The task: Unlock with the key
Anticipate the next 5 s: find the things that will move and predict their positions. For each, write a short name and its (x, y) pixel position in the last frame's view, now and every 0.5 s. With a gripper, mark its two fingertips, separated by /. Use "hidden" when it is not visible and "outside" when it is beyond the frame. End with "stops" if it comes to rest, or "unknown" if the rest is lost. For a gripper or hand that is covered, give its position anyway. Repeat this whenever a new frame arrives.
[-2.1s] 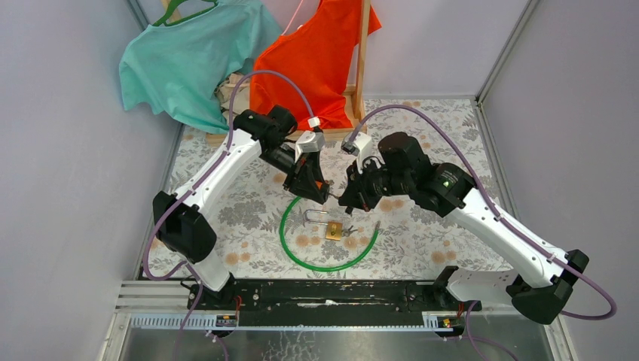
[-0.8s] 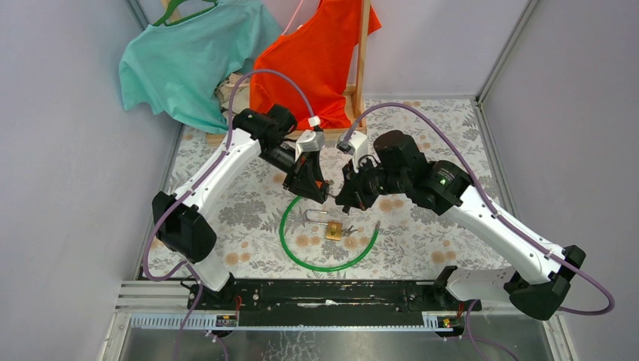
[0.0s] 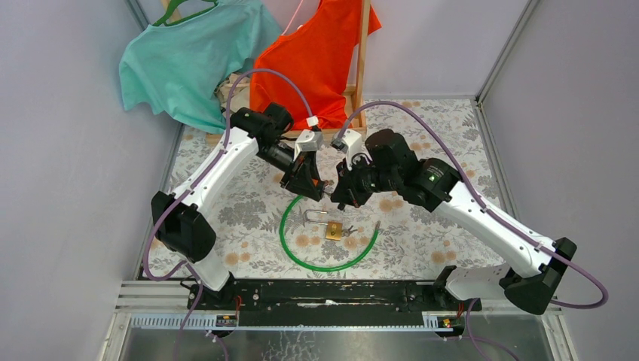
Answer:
robot's right gripper: (332, 197)/(332, 197) (333, 197)/(333, 197) (332, 196)/(332, 196) (328, 197)/(331, 193) (335, 182)/(346, 168) (333, 198)/(338, 190) (335, 196)/(335, 196) (331, 194)/(332, 194) (331, 196)/(342, 187) (333, 215)/(338, 178) (323, 215)/(323, 183)

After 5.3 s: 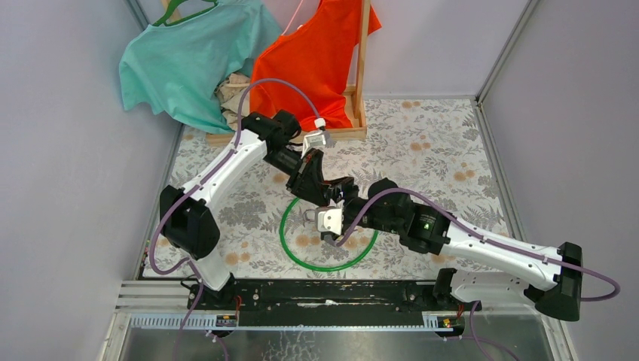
orange padlock: (323, 189) (323, 189) (321, 194) (321, 198) (326, 192) (349, 180) hidden (355, 196) stops
black-headed keys: (336, 195) (336, 196) hidden hidden hidden (360, 198) hidden (363, 213) stops
robot's left gripper: (330, 202)/(327, 205) (329, 196)/(325, 203) (317, 196)/(314, 204) (314, 199)/(313, 200) (314, 185)/(314, 189) (287, 150)/(299, 175) (264, 143)/(284, 164) (249, 145)/(273, 160) (242, 169)/(267, 177) (241, 174)/(266, 178) (232, 175)/(257, 176)
robot's right gripper: (317, 209)/(318, 183) (319, 199)/(320, 182) (326, 203)/(329, 185) (321, 209)/(327, 191) (319, 196)/(328, 186) (347, 181)/(359, 178) (356, 195)/(369, 192) (345, 198)/(369, 195) (398, 165)/(427, 171) (452, 175)/(478, 191) (435, 173)/(462, 183)

